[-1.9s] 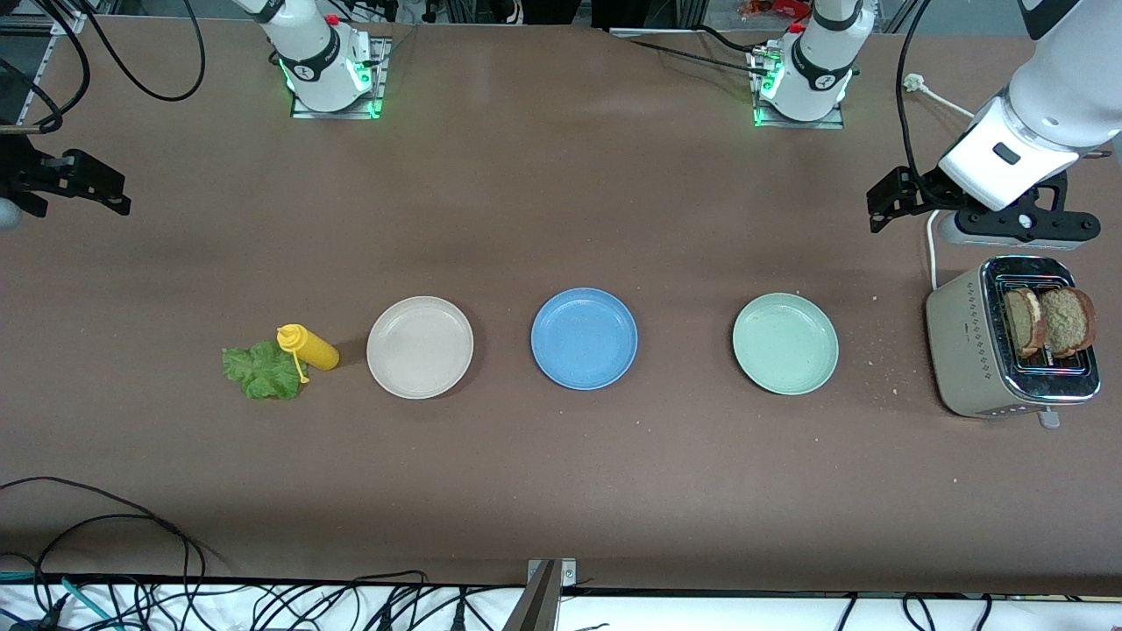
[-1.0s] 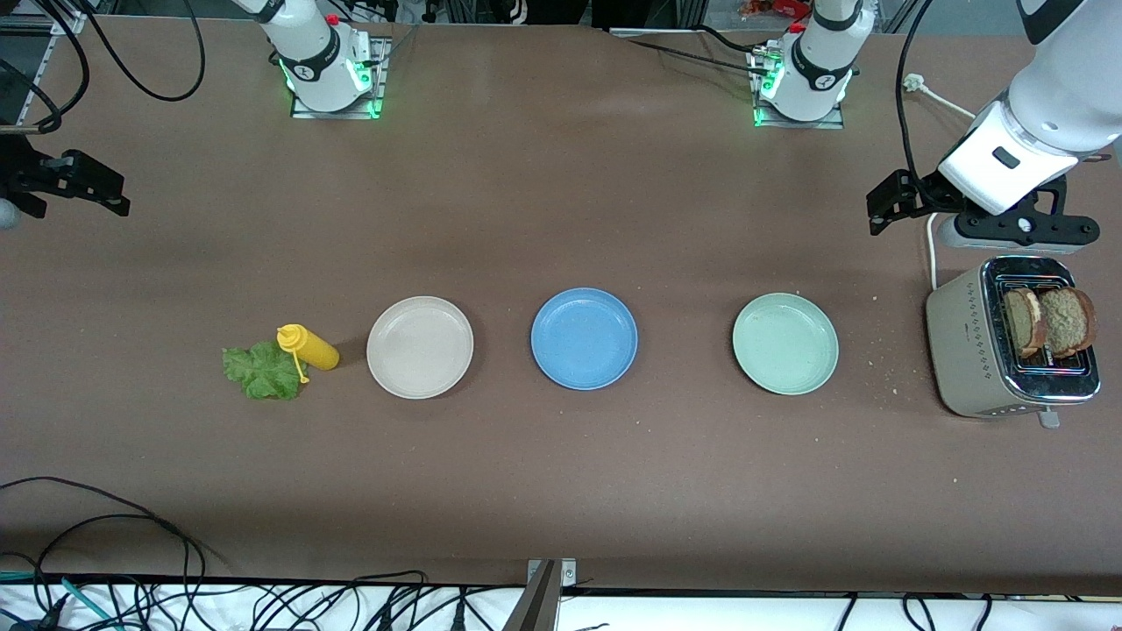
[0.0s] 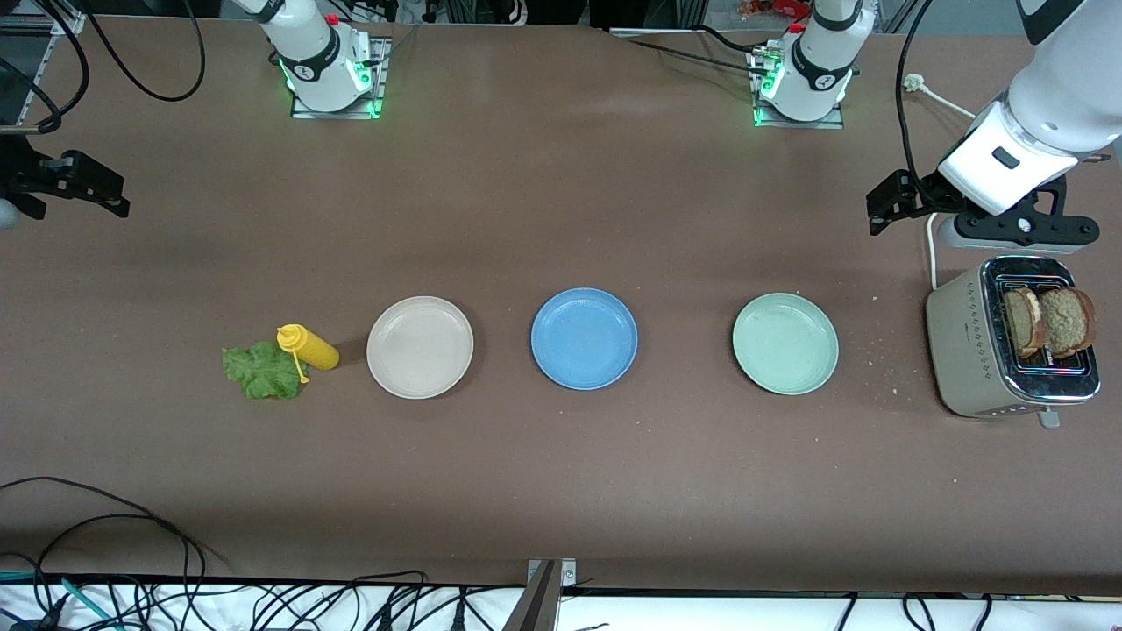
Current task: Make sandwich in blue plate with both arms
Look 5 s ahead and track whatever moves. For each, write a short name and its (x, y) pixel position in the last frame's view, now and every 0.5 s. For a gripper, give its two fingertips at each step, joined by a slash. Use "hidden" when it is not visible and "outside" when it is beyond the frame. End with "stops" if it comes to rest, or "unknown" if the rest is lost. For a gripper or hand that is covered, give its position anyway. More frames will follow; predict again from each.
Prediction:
robot's left gripper: (874, 227)/(946, 232) (875, 227)/(946, 232) (874, 227)/(946, 233) (874, 228)/(946, 233) (875, 229)/(946, 233) (879, 231)/(950, 235) (881, 235)/(951, 239) (928, 263)/(995, 260) (1000, 313)/(1065, 317) (1008, 338)/(1075, 344) (1006, 323)/(1061, 330)

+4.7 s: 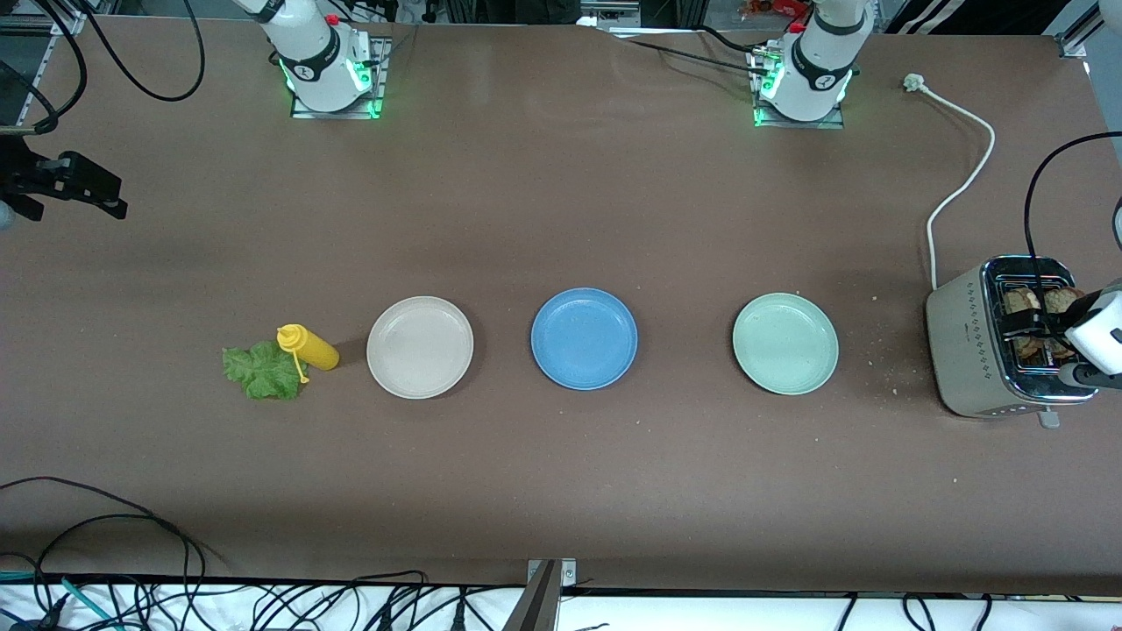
slice of brown bread: (1024, 323) (1024, 323) (1026, 321) (1029, 311) (881, 287) (714, 272) (605, 296) (581, 326) (585, 333) stops
robot's left gripper: (1005, 333)/(1069, 340) (1006, 319)/(1042, 324) (1024, 320)/(1032, 322) (1051, 298)/(1058, 299) (926, 278)/(932, 281) (726, 258)/(730, 261) (614, 293)/(617, 296) (598, 328)/(600, 330) (600, 328)/(612, 340) (631, 335)/(656, 362) (690, 338)/(733, 366)

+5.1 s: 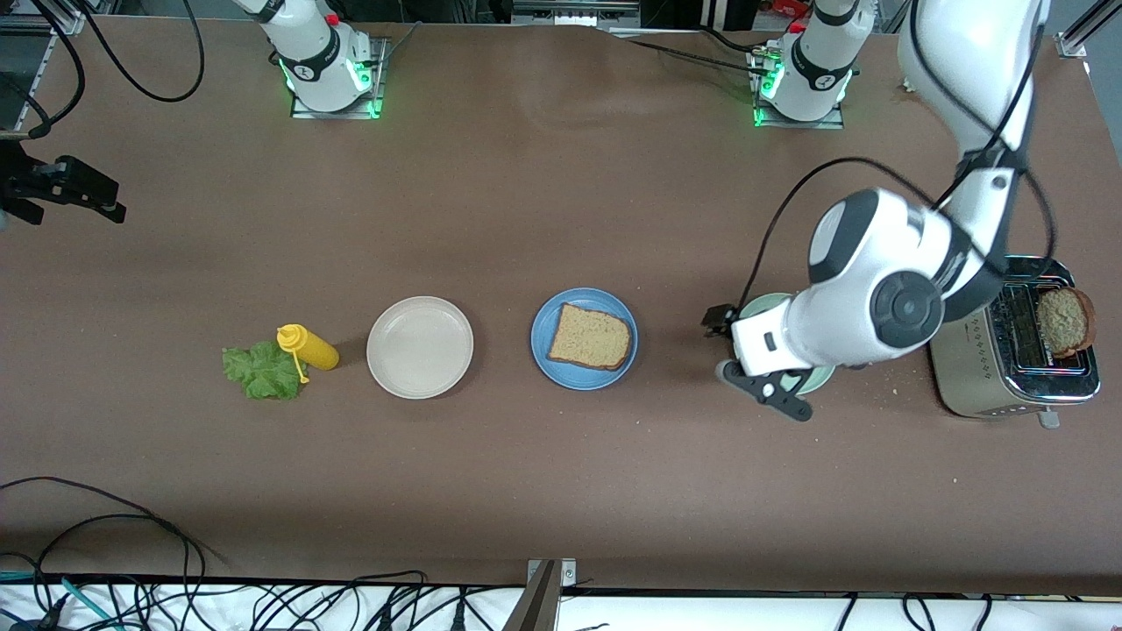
green lettuce leaf: (261, 370) (261, 370) (261, 370) (261, 370) (261, 370) (261, 370) (261, 370) (261, 370) (264, 371) (253, 359) (240, 344)
robot's left gripper: (708, 332)/(755, 360) (791, 270)/(856, 294) (873, 235)/(948, 251) (895, 230)/(968, 243) (891, 226)/(960, 238) (885, 223)/(954, 237) (881, 222)/(949, 236) stops
robot's right gripper: (43, 217)/(118, 216) (41, 217)/(117, 217) (37, 217)/(112, 218) (82, 245)/(149, 245) (147, 324)/(206, 319) (178, 373)/(231, 362) (208, 399)/(258, 389) (223, 394)/(270, 384) (244, 388)/(266, 384) (249, 386)/(251, 385) (216, 355)/(219, 354)

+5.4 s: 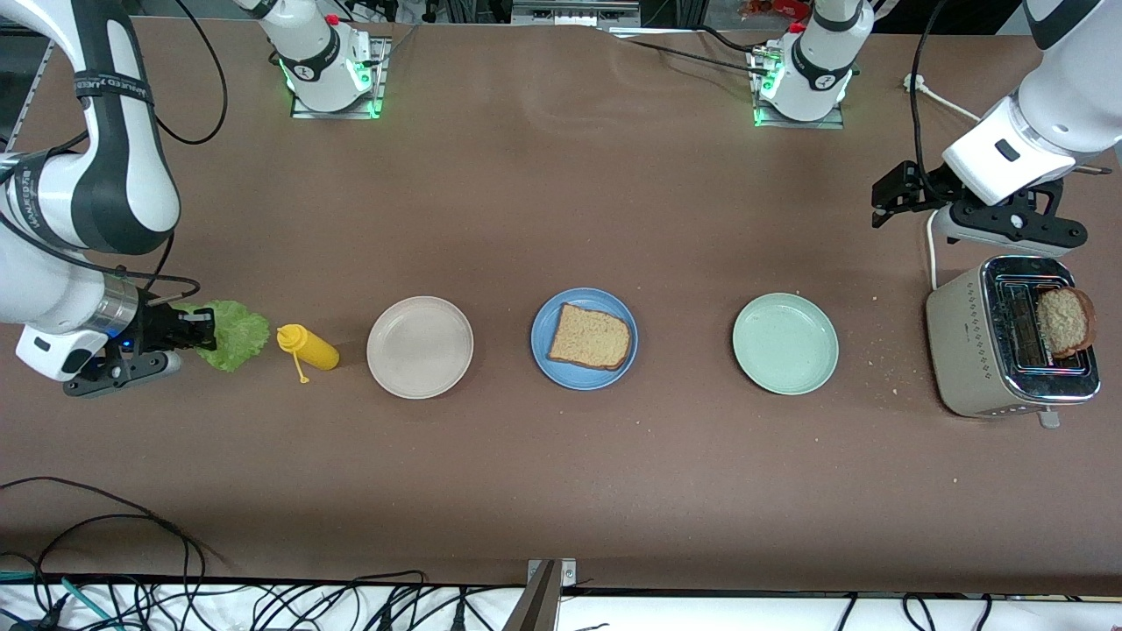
green lettuce leaf: (230, 333) (235, 330) (259, 320) (345, 305) (458, 303) (551, 320) (593, 331) stops
robot's right gripper: (207, 345)/(210, 345) (211, 342)/(214, 341) (233, 334)/(236, 333) (317, 317)/(320, 316) (446, 308)/(449, 308) (533, 326)/(536, 326) (589, 332)/(591, 333) (583, 340)/(585, 341) (574, 342)/(592, 350) (545, 338)/(591, 350) (456, 348)/(508, 346)

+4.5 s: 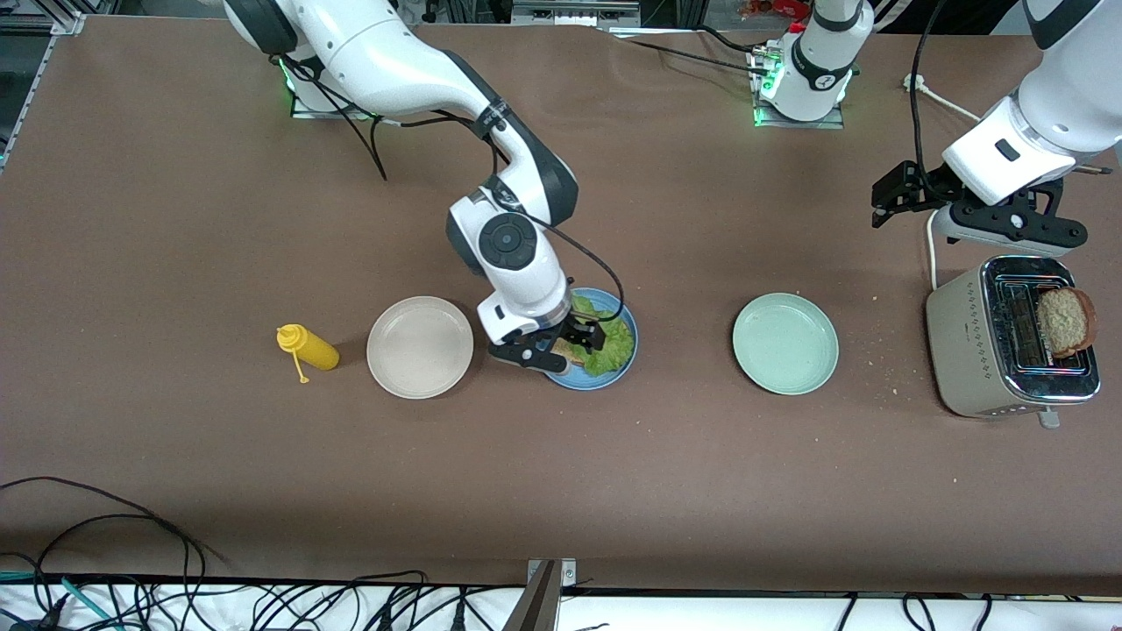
robot's right gripper: (539, 339)/(586, 350) (448, 348)/(501, 345) (358, 356)/(407, 331) (300, 349)/(337, 304) (239, 350)/(261, 297) (246, 360)/(252, 308) (272, 361)/(271, 313) (293, 364)/(291, 317) (310, 369)/(309, 324) (325, 373)/(324, 332) (330, 372)/(330, 355)

